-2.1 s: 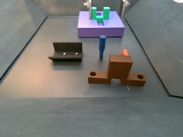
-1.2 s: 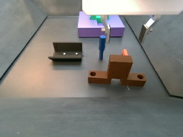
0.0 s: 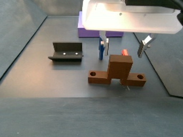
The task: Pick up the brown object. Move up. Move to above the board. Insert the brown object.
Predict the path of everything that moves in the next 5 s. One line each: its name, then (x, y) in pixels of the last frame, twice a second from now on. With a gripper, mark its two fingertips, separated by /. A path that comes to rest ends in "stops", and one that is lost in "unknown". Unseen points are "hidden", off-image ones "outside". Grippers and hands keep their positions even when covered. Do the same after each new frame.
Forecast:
brown T-shaped block with two holes: (118, 72) (118, 72) (118, 72) (118, 72) (118, 72) (118, 71) (118, 70) (118, 69) (119, 71) (121, 61) (132, 31)
gripper: (106, 53)/(137, 55) (104, 55)/(134, 58) (102, 60)/(131, 62) (102, 64)/(129, 66) (103, 69)/(130, 70) (103, 69)/(130, 70) (111, 68)/(123, 68) (111, 67)/(123, 67) (112, 68)/(124, 69) (113, 60)/(126, 60) (121, 27)/(138, 27)

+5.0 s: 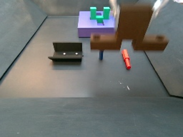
brown T-shaped block with two holes: (132, 31) (142, 0) hidden hidden hidden hidden hidden (108, 0) (102, 1) (99, 3) (101, 4)
gripper: (121, 27)/(138, 27) outside outside outside outside outside outside outside outside outside outside

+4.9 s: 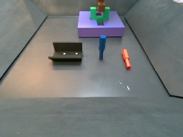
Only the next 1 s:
brown T-shaped block with two holes: (101, 3) (101, 7) (101, 11)
gripper: outside outside (99, 4)/(100, 6)

